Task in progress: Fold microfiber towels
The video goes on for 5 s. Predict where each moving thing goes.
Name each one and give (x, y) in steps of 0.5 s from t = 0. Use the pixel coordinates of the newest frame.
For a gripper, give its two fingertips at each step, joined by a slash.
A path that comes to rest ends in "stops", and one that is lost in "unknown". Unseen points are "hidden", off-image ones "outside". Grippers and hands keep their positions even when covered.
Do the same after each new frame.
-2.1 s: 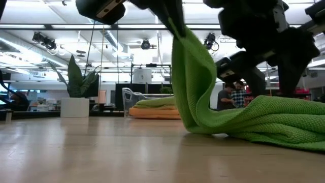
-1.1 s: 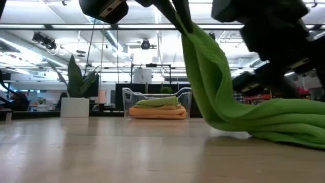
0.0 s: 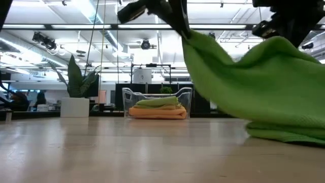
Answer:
green microfiber towel: (272, 89) (243, 73) (214, 56) (203, 40) (212, 45) (227, 51) (244, 52) (262, 53) (242, 48) (222, 43) (199, 53)
robot's left gripper: (188, 40)/(189, 40) (186, 16)/(187, 16) outside outside outside outside outside outside outside outside outside
robot's right gripper: (289, 54)/(288, 54) (288, 33)/(288, 33) (262, 6)/(262, 6) outside outside outside outside outside outside outside outside

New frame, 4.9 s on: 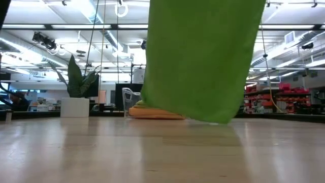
green microfiber towel: (200, 52) (197, 57) (202, 62) (211, 66) (207, 58) (195, 61) (189, 66) (193, 65) (204, 71) (222, 84) (225, 105)
robot's left gripper: outside outside (146, 11)/(147, 11) (131, 21)/(131, 21) (135, 0)/outside (137, 8)/(137, 7) (142, 15)/(142, 15) (137, 9)/(137, 9) (124, 13)/(124, 12) (117, 28)/(118, 28) (118, 77)/(118, 77)
robot's right gripper: outside (242, 3)/(242, 3) (249, 4)/(249, 4) outside outside (240, 6)/(240, 6) (234, 18)/(234, 18) outside (279, 0)/(279, 0) outside (310, 62)/(310, 62)

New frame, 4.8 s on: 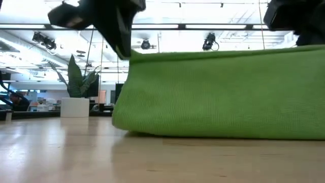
green microfiber towel: (226, 102) (223, 111) (216, 116) (208, 120) stops
robot's left gripper: (119, 60)/(120, 60) (129, 91)/(129, 91) (143, 93)/(143, 93) (135, 92)/(139, 93) (139, 93)/(146, 93) (136, 90)/(143, 89) (135, 90)/(139, 91) (177, 84)/(179, 83) (197, 25)/(197, 24) outside outside
robot's right gripper: outside (270, 81)/(270, 81) (262, 101)/(262, 101) (255, 109)/(256, 111) (249, 103)/(252, 107) (259, 62)/(259, 72) (271, 67)/(274, 79) (262, 70)/(268, 81) (261, 69)/(265, 79) stops

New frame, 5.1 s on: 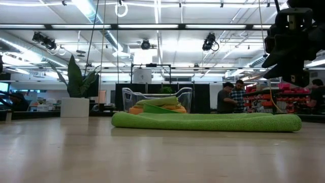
robot's left gripper: outside outside (119, 19)/(119, 18) (114, 50)/(115, 47) (105, 89)/(107, 86) (105, 104)/(107, 102) (107, 103)/(108, 102) (109, 102)/(110, 100) (110, 100)/(111, 98) (110, 100)/(112, 98) (116, 93)/(117, 92)
robot's right gripper: (262, 68)/(264, 78) (264, 71)/(266, 81) (263, 72)/(266, 81) (266, 68)/(268, 78) (263, 71)/(266, 81) (269, 69)/(274, 80) (266, 84)/(275, 95) (272, 108)/(285, 118) (268, 118)/(281, 127) (261, 121)/(274, 130) (249, 120)/(260, 129)

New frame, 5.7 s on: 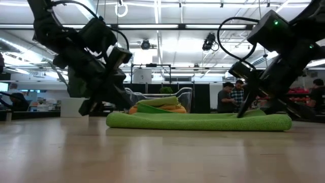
green microfiber towel: (200, 121) (199, 121) (196, 120) (196, 116) (189, 112) (168, 109) (148, 111) (136, 112) (137, 111) (148, 109) (150, 108)
robot's left gripper: (131, 107)/(133, 105) (134, 109)/(136, 108) (128, 114)/(129, 113) (124, 122)/(125, 121) (135, 124)/(136, 123) (125, 128)/(126, 128) (115, 122)/(117, 121) (114, 119)/(116, 118) (116, 119)/(117, 118) (142, 123)/(144, 122) (141, 106)/(142, 106)
robot's right gripper: (239, 121)/(249, 128) (243, 123)/(244, 124) (237, 119)/(238, 119) (225, 106)/(225, 106) (207, 89)/(207, 89) (172, 82)/(172, 82) (154, 87)/(154, 87) (144, 93)/(145, 93) (144, 86)/(144, 86) (165, 81)/(165, 81) (162, 81)/(162, 81)

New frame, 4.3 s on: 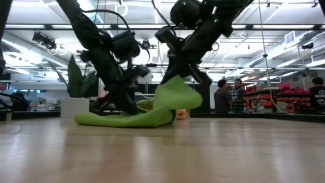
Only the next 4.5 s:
green microfiber towel: (144, 109) (153, 108) (146, 108) (137, 108) (130, 110) (129, 111) (128, 112) stops
robot's left gripper: (135, 117)/(136, 116) (145, 116)/(146, 115) (134, 91)/(136, 90) (106, 87)/(108, 87) (81, 96)/(83, 96) (78, 92)/(80, 92) (84, 92)/(85, 92) (87, 92)/(88, 92) (93, 92)/(94, 91) (94, 92)/(96, 91)
robot's right gripper: (162, 87)/(162, 87) (164, 82)/(164, 82) (160, 79)/(160, 79) (150, 86)/(150, 86) (134, 85)/(134, 85) (126, 90)/(127, 92) (125, 86)/(132, 95) (168, 84)/(174, 88) (180, 108)/(180, 108) (172, 118)/(172, 118)

